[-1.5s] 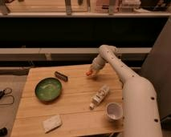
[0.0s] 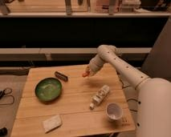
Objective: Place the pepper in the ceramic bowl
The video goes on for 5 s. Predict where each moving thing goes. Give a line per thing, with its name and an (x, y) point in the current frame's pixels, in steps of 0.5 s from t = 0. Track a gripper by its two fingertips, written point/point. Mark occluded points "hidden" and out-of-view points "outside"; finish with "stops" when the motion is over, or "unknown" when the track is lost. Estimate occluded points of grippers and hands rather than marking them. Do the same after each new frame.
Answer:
small red pepper: (86, 74) (82, 75) (77, 76) (72, 77) (68, 78) (64, 80) (60, 81) (56, 83) (55, 84) (53, 85) (51, 86)
robot's right gripper: (89, 75)/(88, 74) (85, 74)/(85, 74) (81, 76)/(80, 75) (74, 77)/(74, 76) (70, 78)/(69, 77) (66, 80)/(65, 79) (62, 81)/(61, 80) (59, 82)/(58, 82) (57, 84)/(56, 83) (55, 85)/(55, 85) (53, 86)/(52, 86)

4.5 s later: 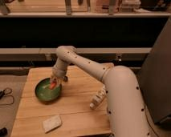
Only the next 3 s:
small red pepper: (53, 85) (51, 86) (49, 88) (48, 89) (50, 90) (52, 91) (53, 92)
robot's right gripper: (55, 85)/(55, 85) (53, 86)/(52, 86) (51, 88)/(51, 87) (51, 90)/(49, 88) (55, 92)/(44, 86) (58, 93)/(43, 84) (59, 93)/(44, 84)

